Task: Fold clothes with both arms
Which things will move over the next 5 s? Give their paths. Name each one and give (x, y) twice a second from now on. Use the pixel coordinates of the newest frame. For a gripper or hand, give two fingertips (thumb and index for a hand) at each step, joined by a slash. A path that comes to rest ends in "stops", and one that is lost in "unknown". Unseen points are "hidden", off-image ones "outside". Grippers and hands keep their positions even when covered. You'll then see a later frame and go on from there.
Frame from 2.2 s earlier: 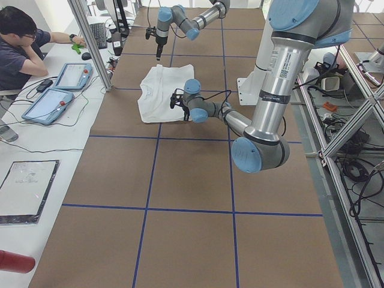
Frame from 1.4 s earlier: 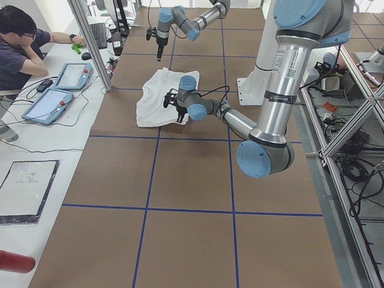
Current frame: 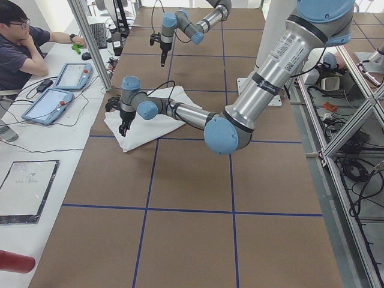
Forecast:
white shirt: (151, 118) (151, 118) (151, 118) (151, 118) (151, 118) (155, 114) (167, 104) (179, 93) (184, 90) (186, 90) (188, 91)
human hand (bare wrist) on the left: (22, 37)/(28, 32) (31, 31)/(36, 26) (36, 28)/(40, 23) (37, 28)/(41, 23) (37, 28)/(41, 24) (35, 29)/(37, 24) (31, 30)/(32, 25) (28, 31)/(26, 25) (26, 32)/(24, 26) (26, 34)/(23, 27) (25, 35)/(23, 28)
robot's left gripper: (124, 136)/(128, 130) (131, 133)/(137, 121) (134, 130)/(140, 118) (135, 130)/(140, 117) stops
robot's right gripper: (163, 65)/(165, 57) (167, 77)/(172, 69) (170, 87)/(175, 82) (172, 88)/(176, 84) (173, 89)/(176, 86) (173, 85)/(173, 85) (177, 74)/(178, 74) (198, 66)/(199, 66) (214, 69)/(214, 69) (215, 71)/(216, 68) (206, 68)/(208, 60)

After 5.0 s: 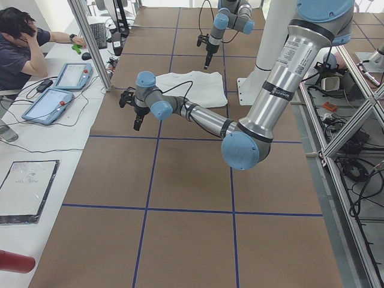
robot's left gripper: (137, 130)/(143, 117) (138, 129)/(143, 116) (138, 129)/(143, 116) (138, 129)/(144, 116) (139, 129)/(144, 116) (139, 129)/(144, 116) (139, 129)/(144, 116) (139, 128)/(144, 115) (139, 128)/(144, 115) (142, 126)/(147, 113) (169, 115)/(172, 102)
robot's right gripper: (205, 68)/(208, 60) (202, 73)/(202, 64) (211, 75)/(206, 66) (216, 77)/(210, 70) (216, 79)/(211, 74) (215, 78)/(214, 77) (216, 78)/(216, 78) (214, 73)/(214, 73) (216, 68)/(216, 68) (214, 70)/(211, 63) (202, 65)/(199, 58)

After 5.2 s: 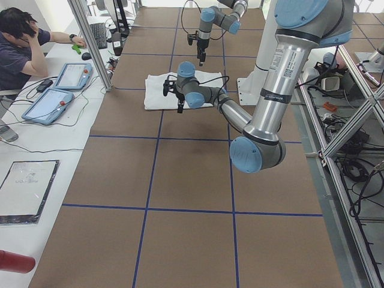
robot's left gripper: (180, 112)/(182, 99) (209, 108)/(208, 96) (219, 108)/(217, 96) (223, 107)/(221, 96) (224, 106)/(222, 94) (223, 104)/(222, 98) (222, 101)/(222, 100) stops
robot's right gripper: (201, 65)/(198, 58) (198, 64)/(197, 57) (198, 63)/(197, 57) (198, 63)/(197, 57) (198, 63)/(197, 57) (198, 63)/(197, 57) (198, 63)/(197, 57) (200, 62)/(203, 57) (208, 68)/(214, 65) (217, 75)/(224, 72) (217, 77)/(224, 73)

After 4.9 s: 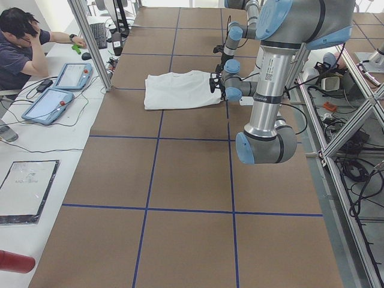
white shirt: (184, 91) (184, 91) (184, 91) (185, 90) (188, 90) (192, 90) (193, 90) (187, 91) (183, 92) (180, 93) (179, 93)
human hand (bare wrist) on the left: (27, 35)/(30, 25) (27, 35)/(30, 25) (27, 35)/(30, 25) (25, 35)/(27, 26) (19, 35)/(18, 27) (13, 34)/(8, 28) (10, 35)/(4, 30) (14, 36)/(10, 32) (14, 38)/(9, 35) (21, 41)/(16, 38) (41, 43)/(39, 40)
human hand (wristwatch) on the right: (80, 45)/(86, 46) (80, 45)/(86, 46) (80, 45)/(86, 46) (80, 45)/(86, 46) (80, 45)/(86, 46) (80, 45)/(86, 46) (80, 45)/(86, 46) (80, 45)/(86, 46) (80, 45)/(86, 46) (75, 42)/(80, 42) (59, 33)/(60, 31)
robot's left gripper: (222, 99)/(222, 98) (222, 99)/(222, 98) (222, 98)/(222, 98) (222, 99)/(222, 98) (222, 98)/(222, 98) (227, 90)/(227, 90) (226, 81)/(226, 80) (200, 82)/(200, 82) (180, 88)/(180, 88) (166, 98)/(166, 97) (160, 102)/(161, 98)
robot's right gripper: (217, 76)/(224, 73) (216, 77)/(222, 73) (215, 77)/(222, 74) (216, 78)/(219, 76) (216, 76)/(217, 76) (220, 67)/(220, 67) (223, 58)/(223, 58) (204, 59)/(204, 59) (184, 67)/(185, 67) (173, 71)/(173, 71) (166, 76)/(169, 73)

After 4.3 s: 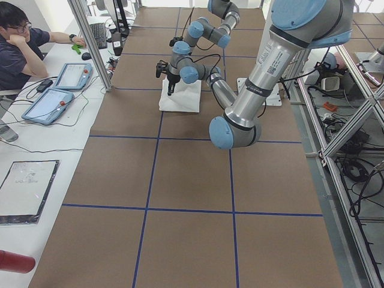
human hand (bare wrist) on the left: (14, 40)/(9, 37) (34, 42)/(32, 40) (54, 45)/(55, 42) (74, 48)/(77, 44) stops
human hand (wristwatch) on the right: (80, 45)/(86, 46) (64, 36)/(66, 35) (48, 27)/(47, 24) (32, 18)/(28, 13) (32, 17)/(28, 11) (32, 15)/(28, 9) stops
robot's left gripper: (169, 95)/(169, 95) (162, 101)/(162, 100) (157, 106)/(160, 96) (156, 110)/(161, 99) (156, 111)/(161, 100) (156, 111)/(161, 100) (162, 111)/(164, 100) (164, 111)/(166, 100) (162, 116)/(164, 106) (153, 115)/(155, 106) (145, 116)/(147, 106)
robot's right gripper: (176, 70)/(176, 70) (168, 75)/(169, 74) (166, 78)/(173, 73) (172, 87)/(178, 79) (167, 87)/(171, 77) (159, 79)/(162, 69) (155, 72)/(158, 63) stops

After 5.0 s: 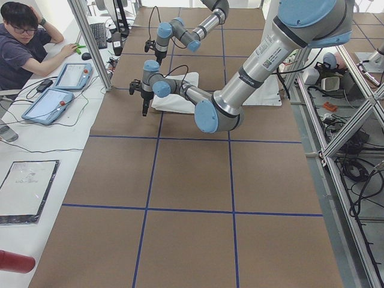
robot's left gripper: (145, 115)/(147, 106) (147, 112)/(151, 101) (143, 125)/(152, 114) (136, 168)/(149, 154) (162, 212)/(171, 192) (170, 218)/(177, 197) (174, 211)/(180, 189) (176, 210)/(182, 188) stops
robot's right gripper: (157, 71)/(160, 62) (160, 64)/(162, 56) (166, 35)/(165, 27) (176, 11)/(173, 5) (190, 3)/outside (193, 3)/outside stops

